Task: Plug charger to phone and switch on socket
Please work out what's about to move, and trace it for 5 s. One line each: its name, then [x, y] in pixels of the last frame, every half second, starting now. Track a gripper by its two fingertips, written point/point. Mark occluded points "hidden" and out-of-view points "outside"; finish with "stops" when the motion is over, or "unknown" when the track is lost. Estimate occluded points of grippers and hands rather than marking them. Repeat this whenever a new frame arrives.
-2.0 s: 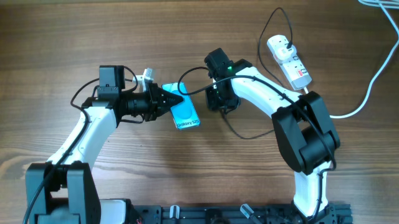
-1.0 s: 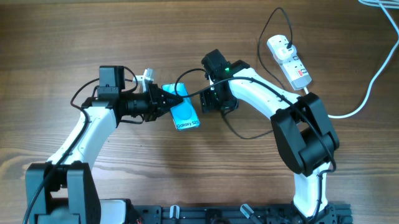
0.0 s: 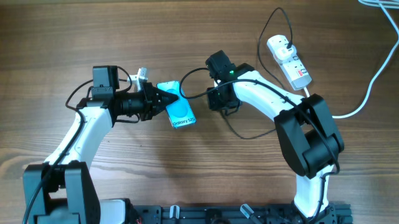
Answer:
blue-screen Galaxy phone: [176, 105] [176, 105] [176, 105] [176, 104] [177, 97] [177, 83] [175, 72] stops
black charging cable: [266, 83] [266, 84] [265, 84] [263, 85] [260, 87] [253, 89] [247, 88] [243, 86] [237, 85] stops
robot's left gripper: [177, 99]/[177, 99] [177, 99]/[177, 99] [177, 99]/[177, 99] [177, 99]/[177, 99] [177, 93]/[177, 93] [179, 80]/[179, 80] [177, 65]/[177, 65] stops
robot's right gripper: [214, 107]/[222, 106] [219, 106]/[222, 106] [220, 106]/[222, 106] [221, 106]/[221, 106] [220, 116]/[221, 116] [214, 125]/[214, 125] [204, 124]/[204, 124] [195, 119]/[195, 119] [188, 117]/[188, 117] [186, 112]/[186, 112] [187, 113]/[186, 113]

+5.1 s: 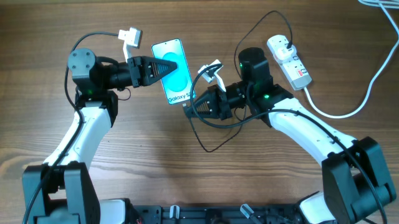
blue-screen Galaxy phone: [174, 72] [174, 72] [174, 72] [174, 71] [173, 71] [175, 70] [176, 71] [177, 71] [179, 72] [180, 73] [183, 81]
robot's left gripper: [176, 66]/[176, 66] [176, 66]/[176, 66] [176, 66]/[176, 66] [176, 66]/[176, 66] [175, 66]/[175, 66] [178, 67]/[178, 67] [179, 67]/[179, 67] [181, 67]/[181, 67] [182, 70]/[182, 70] [185, 69]/[185, 69] [185, 75]/[185, 75]

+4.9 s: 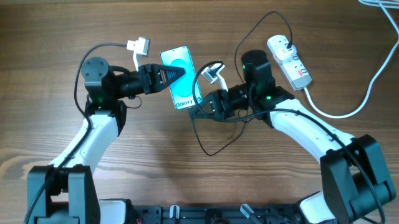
blue-screen Galaxy phone: [181, 77] [188, 96] [171, 95] [194, 97] [201, 105] [192, 111] [188, 114] [188, 115] [188, 116] [188, 116] [199, 116]
black charging cable: [237, 85] [236, 92] [231, 92] [241, 93] [244, 96] [239, 98] [237, 99] [237, 99] [237, 99] [237, 100] [244, 99]
robot's left gripper: [185, 74]/[185, 74] [189, 85]/[189, 85] [169, 89]/[169, 89] [191, 89]/[191, 88] [218, 99]/[218, 99] [191, 106]/[191, 106] [192, 111]/[193, 111] [191, 111]/[191, 111] [190, 113]/[191, 113] stops
robot's right gripper: [190, 113]/[190, 113] [188, 110]/[188, 109] [189, 109]/[192, 108] [224, 92]/[233, 91] [254, 99]/[271, 99] [253, 99]/[273, 99] [249, 99]/[269, 102] [245, 99]/[271, 104] stops

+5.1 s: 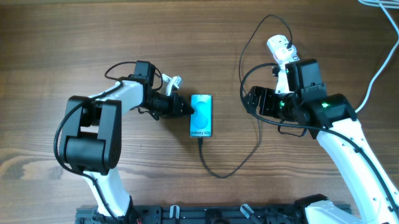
robot's left gripper: [187, 113]/[193, 112] [180, 110]/[196, 106] [149, 94]/[174, 92] [135, 88]/[165, 90] [134, 92]/[164, 93] [134, 92]/[164, 93] [134, 94]/[164, 95] stops
robot's right gripper: [245, 100]/[273, 106] [256, 100]/[261, 101] [281, 94]/[281, 94] [311, 78]/[311, 78] [306, 53]/[306, 53] [303, 52]/[303, 52] [297, 54]/[298, 55] stops

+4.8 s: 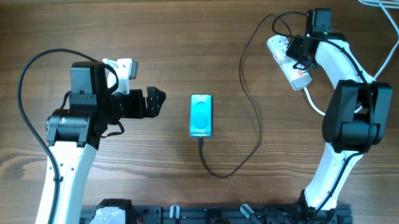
robot's left gripper: [134, 95]/[164, 96] [134, 95]/[164, 96] [134, 97]/[164, 97] [134, 97]/[164, 97] [133, 95]/[163, 96] [111, 111]/[149, 122] [102, 127]/[142, 136] [108, 148]/[145, 154] [109, 153]/[146, 158] stops
robot's right gripper: [298, 54]/[298, 55] [297, 55]/[297, 55] [296, 56]/[296, 56] [290, 62]/[290, 63] [318, 53]/[318, 53] [345, 70]/[345, 70] [355, 104]/[397, 114] [345, 118]/[388, 129] [332, 100]/[376, 109] [309, 110]/[350, 106] [297, 109]/[330, 109]

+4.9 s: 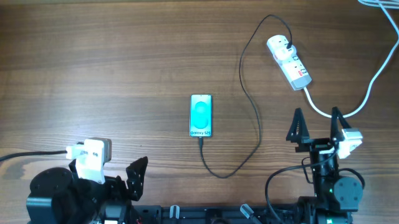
robot's left gripper: [109, 153]/[146, 158] [109, 153]/[146, 158] [109, 153]/[146, 158] [107, 153]/[144, 158] [113, 130]/[148, 137] [123, 120]/[155, 127] [112, 119]/[143, 119] [108, 119]/[140, 118] stops
robot's right gripper: [298, 109]/[332, 108] [292, 113]/[324, 114] stops

